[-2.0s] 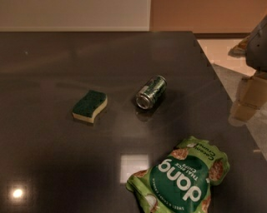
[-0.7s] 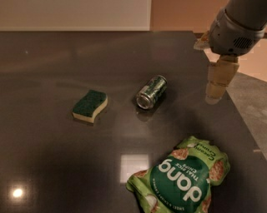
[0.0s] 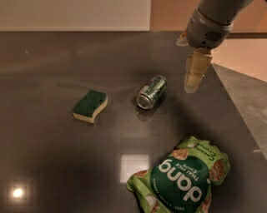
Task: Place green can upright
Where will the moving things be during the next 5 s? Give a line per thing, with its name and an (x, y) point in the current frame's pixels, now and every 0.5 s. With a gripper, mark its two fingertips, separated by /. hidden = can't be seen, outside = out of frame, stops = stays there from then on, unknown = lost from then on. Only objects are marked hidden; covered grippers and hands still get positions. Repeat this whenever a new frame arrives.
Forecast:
green soda can: (151, 92) (151, 92) (151, 92) (151, 92) (151, 92) (151, 92) (151, 92) (156, 91) (158, 88) (157, 82) (158, 80)
robot gripper: (189, 91)/(177, 44) (182, 93)/(164, 48) (181, 98)/(150, 56) (182, 99)/(140, 64) (182, 102)/(134, 72) (181, 103)/(132, 79) (180, 104)/(135, 85) (169, 100)/(144, 90) (169, 96)/(146, 86) (168, 88)/(144, 79) (170, 86)/(145, 77)

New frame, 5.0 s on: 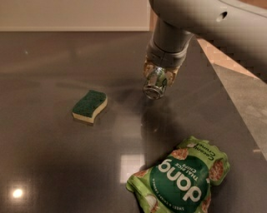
green soda can: (158, 80) (158, 77) (156, 74) (150, 71) (145, 70) (142, 69) (140, 67) (140, 67) (139, 67) (140, 70) (143, 72)
robot gripper: (170, 86)/(145, 77) (170, 82)/(144, 75) (169, 76)/(142, 72) (162, 73)/(138, 72) (153, 72)/(134, 74) (148, 69)/(132, 72) (144, 65)/(131, 72) (142, 64)/(131, 71) (142, 64)/(131, 72) (142, 67)/(132, 75) (145, 67)/(136, 78)

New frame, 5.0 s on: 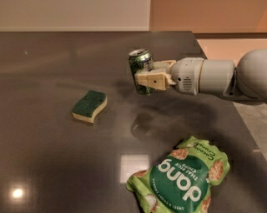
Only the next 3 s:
green soda can: (143, 72) (144, 75) (146, 79) (146, 82) (145, 84) (143, 85) (141, 86)
robot gripper: (145, 67)/(136, 78) (146, 71)/(138, 82) (148, 75)/(139, 86) (149, 78)/(139, 89) (147, 79)/(138, 90) (146, 80)/(136, 91) (144, 80)/(133, 92)

